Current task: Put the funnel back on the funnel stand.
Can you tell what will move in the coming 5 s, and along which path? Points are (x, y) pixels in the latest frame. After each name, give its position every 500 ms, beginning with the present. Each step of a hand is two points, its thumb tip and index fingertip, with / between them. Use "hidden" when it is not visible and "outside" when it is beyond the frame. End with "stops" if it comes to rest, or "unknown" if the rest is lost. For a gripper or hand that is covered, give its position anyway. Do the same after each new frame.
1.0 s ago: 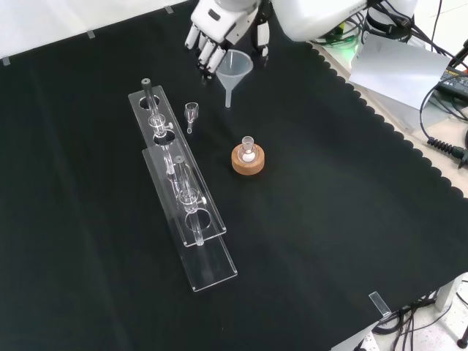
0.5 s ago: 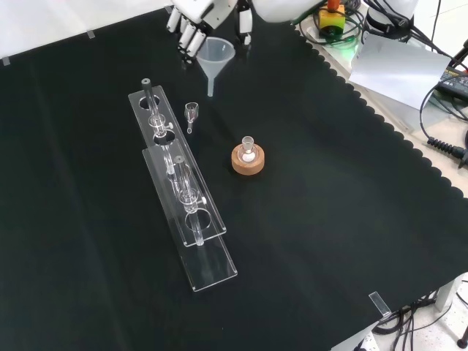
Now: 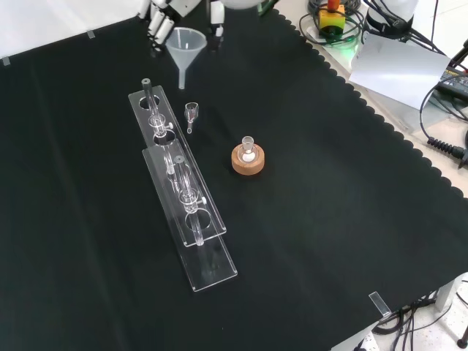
translucent plastic funnel: (185, 50) (164, 51) (151, 57) (143, 63) (143, 69) (143, 76) (143, 82) (144, 86) (144, 90) stops
white five-fingered robot hand: (216, 47)/(155, 53) (197, 48)/(133, 54) (185, 54)/(120, 61) (177, 59)/(112, 67) (176, 65)/(112, 74) (176, 71)/(112, 81) (175, 76)/(113, 87) (176, 79)/(112, 89) (176, 79)/(110, 90) (180, 76)/(110, 86) (194, 55)/(120, 60)

